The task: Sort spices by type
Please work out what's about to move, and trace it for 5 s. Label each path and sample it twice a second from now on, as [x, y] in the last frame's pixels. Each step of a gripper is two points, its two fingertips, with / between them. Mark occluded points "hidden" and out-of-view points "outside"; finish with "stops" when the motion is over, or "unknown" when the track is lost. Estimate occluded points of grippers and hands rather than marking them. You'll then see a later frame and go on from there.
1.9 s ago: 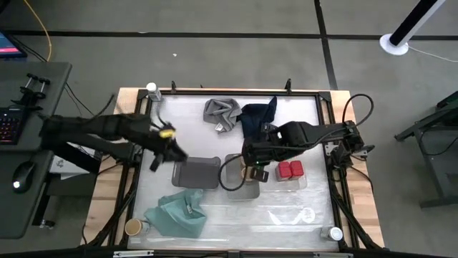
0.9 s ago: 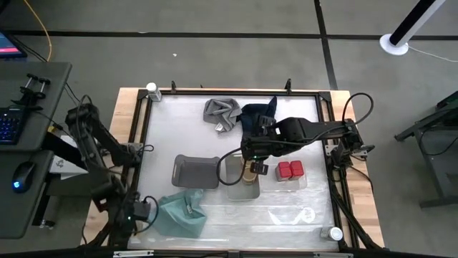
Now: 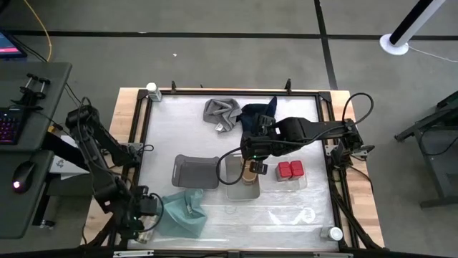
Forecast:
glass jar with wooden lid: [139, 229] [140, 230] [142, 231] hidden hidden hidden [213, 161] [231, 160] [230, 160] [234, 167] [234, 169]
robot's left gripper: [147, 212]/[144, 228] [145, 218]/[147, 232] [144, 222]/[155, 228] [145, 221]/[158, 226] [148, 214]/[157, 220] [166, 176]/[170, 184] [226, 147]/[229, 159] [231, 157]/[233, 166] [229, 153]/[232, 162] [232, 160]/[235, 170] [231, 159]/[234, 168]
robot's right gripper: [252, 145]/[252, 145] [252, 145]/[252, 145] [251, 143]/[251, 143] [251, 143]/[251, 143] [251, 143]/[251, 143] [249, 140]/[249, 140] [256, 140]/[256, 140] [258, 142]/[258, 142] [252, 146]/[252, 146] [233, 155]/[233, 155] [232, 165]/[232, 165]

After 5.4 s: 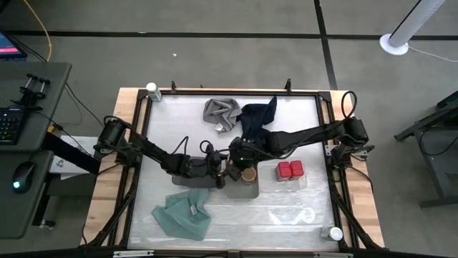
dark gray tray: [196, 172] [198, 166] [198, 166] [198, 162] [198, 159] [198, 159] [198, 159] [198, 159] [198, 160] [196, 167] [196, 170]
robot's left gripper: [233, 158]/[236, 168] [234, 159]/[238, 170] [234, 159]/[238, 170] [235, 161]/[238, 172] [236, 160]/[239, 177] [225, 149]/[227, 168] [192, 143]/[198, 158] [195, 127]/[196, 128] [199, 133]/[199, 133] [189, 142]/[189, 142] [189, 156]/[189, 156]
robot's right gripper: [233, 163]/[233, 163] [235, 160]/[235, 160] [235, 160]/[235, 160] [236, 161]/[236, 161] [236, 161]/[236, 161] [237, 157]/[237, 157] [239, 152]/[239, 152] [236, 147]/[236, 147] stops

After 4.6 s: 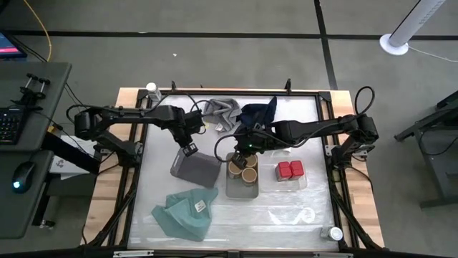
robot's left gripper: [188, 145]/[188, 145] [189, 158]/[189, 158] [188, 115]/[188, 115] [162, 78]/[163, 78] [156, 71]/[159, 70] [153, 75]/[153, 75] [150, 86]/[150, 86] [147, 82]/[147, 82] [148, 85]/[148, 85] [152, 87]/[152, 87] [158, 92]/[158, 92]
robot's right gripper: [235, 147]/[235, 147] [235, 145]/[235, 145] [235, 141]/[235, 141] [236, 138]/[236, 138] [242, 119]/[242, 119] [244, 103]/[244, 103] stops

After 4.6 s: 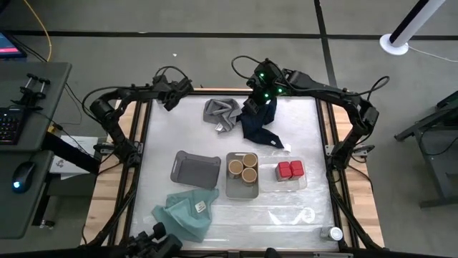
spice jar with white cap: [157, 95] hidden hidden [192, 140] [191, 139] [191, 139] [191, 139] [191, 139] [192, 138] [193, 137] [189, 154]
robot's left gripper: [154, 88]/[154, 88] [160, 94]/[160, 94] [173, 106]/[173, 106] [186, 124]/[186, 124] [186, 120]/[188, 122] [189, 127]/[196, 136] [184, 130]/[193, 138] [185, 133]/[196, 139] [189, 135]/[194, 139] [188, 134]/[187, 142] [185, 153]/[184, 161]
robot's right gripper: [244, 104]/[244, 104] [244, 104]/[244, 104] [243, 103]/[243, 103] [242, 101]/[242, 101] [242, 102]/[242, 102] [254, 113]/[254, 113] [253, 113]/[253, 113] [252, 112]/[252, 112] [254, 109]/[254, 109] [261, 103]/[261, 103] [256, 122]/[256, 122]

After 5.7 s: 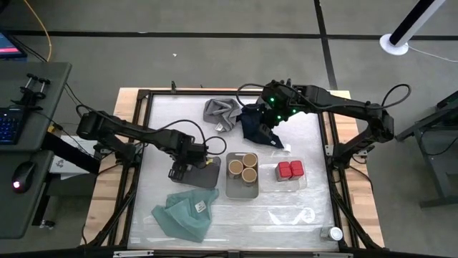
spice jar with white cap: [188, 163] [188, 161] [188, 160] [189, 160] [190, 160] [190, 159] [188, 155] [186, 153] hidden hidden [185, 153]
robot's left gripper: [187, 157]/[185, 165] [185, 149]/[180, 163] [190, 152]/[186, 163] [191, 153]/[188, 163] [191, 153]/[187, 164] [191, 153]/[188, 160] [186, 152]/[190, 157] [184, 144]/[183, 151] [188, 149]/[184, 156] [190, 150]/[187, 157] [190, 144]/[183, 156]

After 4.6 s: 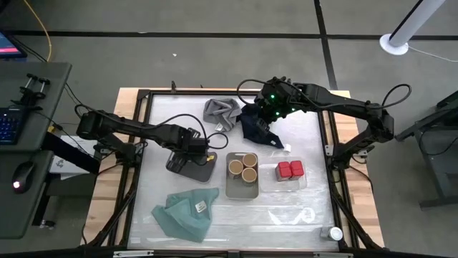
robot's left gripper: [191, 149]/[186, 158] [190, 142]/[184, 154] [197, 153]/[196, 156] [197, 154]/[197, 154] [193, 149]/[193, 149] [214, 138]/[214, 138] [226, 124]/[226, 124] [225, 123]/[225, 123] [224, 123]/[224, 123] [224, 123]/[224, 123] [223, 119]/[223, 119]
robot's right gripper: [253, 119]/[253, 119] [253, 120]/[253, 120] [253, 120]/[253, 120] [253, 119]/[253, 119] [253, 120]/[253, 120] [277, 152]/[277, 152] [322, 220]/[322, 220] [330, 230]/[336, 225] [333, 237]/[342, 225] [332, 240]/[342, 228] [333, 240]/[340, 232]

